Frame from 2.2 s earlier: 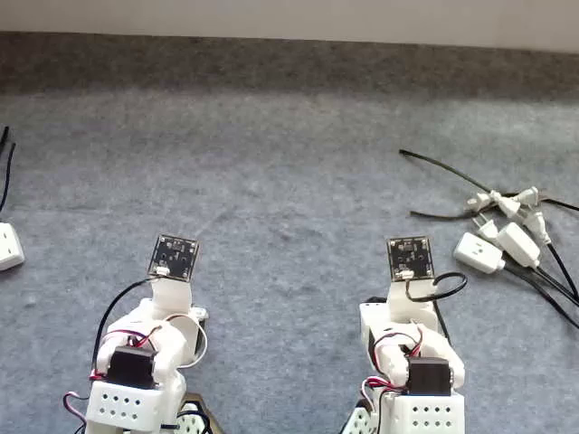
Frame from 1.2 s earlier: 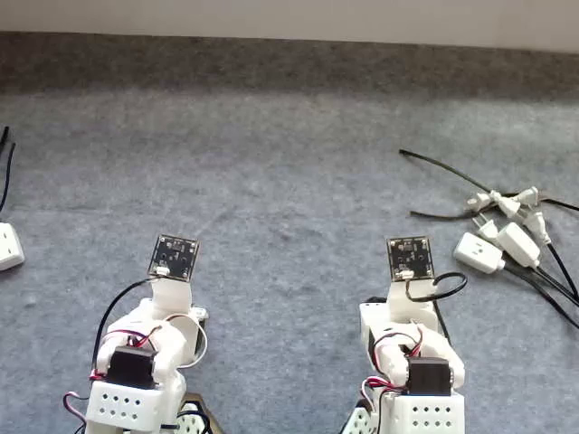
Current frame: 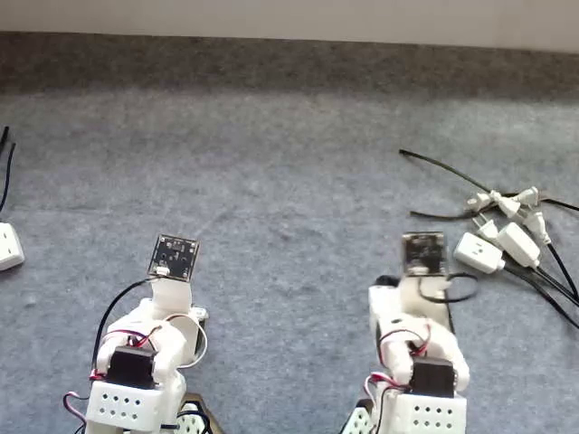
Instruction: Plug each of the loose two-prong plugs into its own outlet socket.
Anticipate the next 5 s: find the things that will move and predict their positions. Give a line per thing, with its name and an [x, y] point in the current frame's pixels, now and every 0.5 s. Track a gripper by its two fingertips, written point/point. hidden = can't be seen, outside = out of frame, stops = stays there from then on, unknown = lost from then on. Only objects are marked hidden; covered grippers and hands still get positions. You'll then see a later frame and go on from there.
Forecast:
white outlet socket: [518, 245] [518, 245] hidden hidden hidden hidden hidden hidden [227, 254] stops
right gripper: [404, 270]/[413, 270] [487, 228]/[510, 235] [506, 232]/[538, 232] [494, 234]/[521, 217] [477, 193]/[496, 173] [460, 152]/[470, 129] [314, 202]/[326, 181] [234, 244]/[248, 220] [254, 208]/[275, 183] [311, 187]/[338, 169] [369, 209]/[398, 199]

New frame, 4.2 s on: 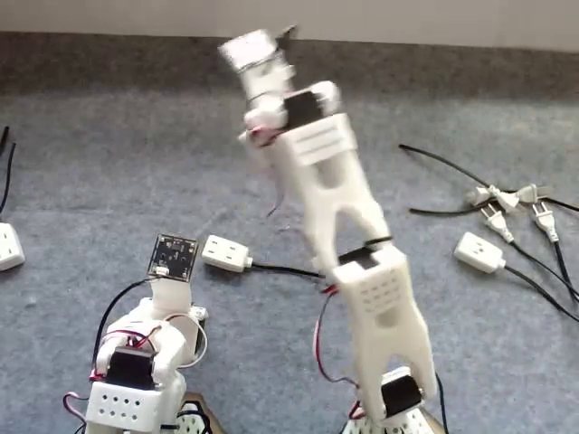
white two-prong plug: [506, 200] [506, 200] [506, 200] [506, 200] [506, 200] [498, 190] [488, 171] [489, 157] [491, 152] [466, 171] [455, 183]
white two-prong plug: [479, 195] [479, 195] [479, 195] hidden [479, 195] [476, 189] [473, 180] [471, 174] [470, 173] [458, 187] [451, 197]
left gripper: [172, 312]/[179, 314] [172, 312]/[179, 314] [172, 312]/[179, 314] [173, 300]/[180, 302] [164, 274]/[171, 276] [160, 264]/[167, 265] stops
right gripper: [276, 174]/[302, 151] [334, 195]/[362, 181] [392, 217]/[422, 211] [434, 249]/[463, 250] [485, 232]/[519, 232] [502, 211]/[538, 207] [498, 189]/[524, 181] [510, 170]/[530, 168] [497, 168]/[520, 177] [471, 184]/[497, 189] [472, 187]/[496, 191]

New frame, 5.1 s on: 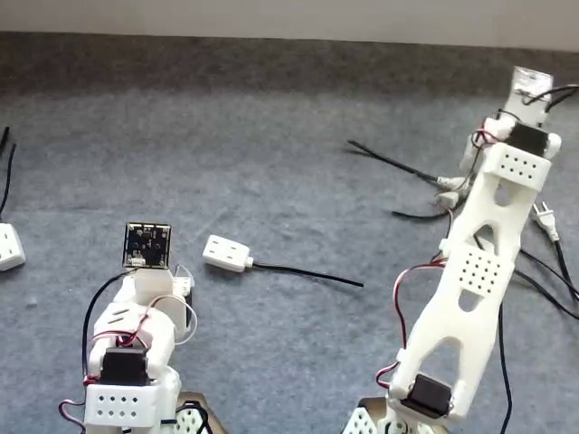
white two-prong plug: [454, 184] [458, 167] [462, 149] [416, 103] hidden [370, 273] hidden [370, 273] stops
left gripper: [160, 264]/[167, 265] [160, 264]/[167, 265] [160, 264]/[167, 265] [147, 264]/[154, 264] [96, 281]/[103, 279] [18, 324]/[22, 318] [50, 283]/[56, 279] [51, 257]/[63, 251] [47, 249]/[70, 239] [45, 243]/[81, 228] [43, 237]/[92, 218]
right gripper: [474, 187]/[497, 191] [481, 172]/[501, 176] [489, 157]/[505, 161] [367, 105]/[384, 104] [216, 135]/[234, 126] [90, 212]/[110, 195] [184, 143]/[218, 124] [279, 142]/[318, 133] [300, 169]/[337, 160] [305, 196]/[339, 185] [309, 222]/[342, 211]

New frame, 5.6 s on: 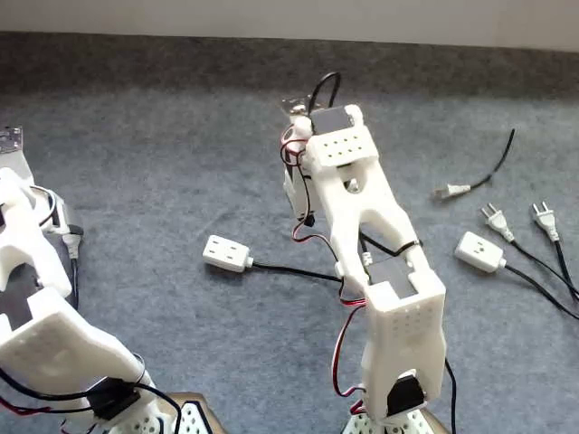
left gripper: [43, 249]/[81, 231] [39, 245]/[72, 226] [41, 248]/[75, 230] [35, 246]/[67, 228] [34, 246]/[66, 228] [43, 252]/[76, 237] [50, 252]/[85, 234] [60, 243]/[87, 229] [65, 243]/[86, 237] [67, 246]/[86, 248] [70, 250]/[87, 258]

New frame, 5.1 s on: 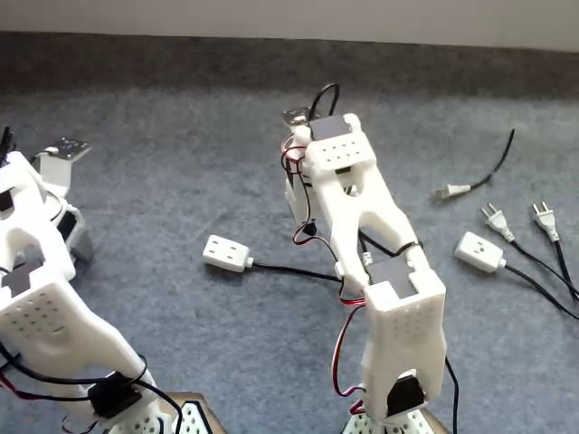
left gripper: [71, 250]/[87, 260] [66, 254]/[81, 264] [73, 254]/[89, 264] [81, 248]/[96, 258] [86, 245]/[101, 255] [91, 243]/[107, 253] [98, 227]/[113, 237] [104, 209]/[120, 218] [122, 196]/[138, 205] [186, 206]/[203, 215] [223, 170]/[241, 175]
right gripper: [310, 233]/[343, 222] [314, 232]/[346, 221] [314, 232]/[346, 221] [314, 232]/[346, 221] [314, 232]/[346, 221] [314, 232]/[346, 221] [317, 236]/[350, 224] [321, 240]/[353, 228] [327, 241]/[359, 230] [339, 231]/[370, 222] [342, 219]/[373, 212]

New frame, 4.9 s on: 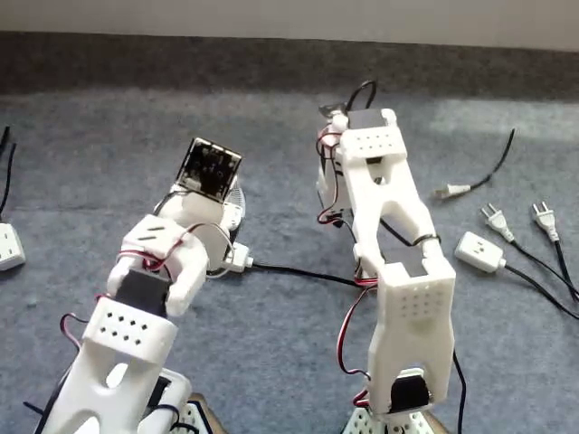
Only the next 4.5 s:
white two-prong plug: hidden [256, 170] [292, 180] [291, 184] hidden hidden hidden [304, 194] [303, 186] hidden
left gripper: [217, 171]/[234, 177] [248, 168]/[270, 168] [284, 177]/[305, 184] [283, 182]/[304, 188] [289, 185]/[307, 193] [290, 187]/[307, 194] [295, 190]/[310, 197] [300, 188]/[314, 194] [296, 183]/[311, 189] [263, 165]/[279, 172]
right gripper: [340, 226]/[371, 218] [348, 192]/[380, 186] [361, 142]/[392, 137] [342, 146]/[375, 138] [282, 193]/[312, 179] [286, 190]/[311, 176] [304, 166]/[329, 157] [326, 155]/[349, 147] [389, 142]/[415, 137] [436, 164]/[463, 162]

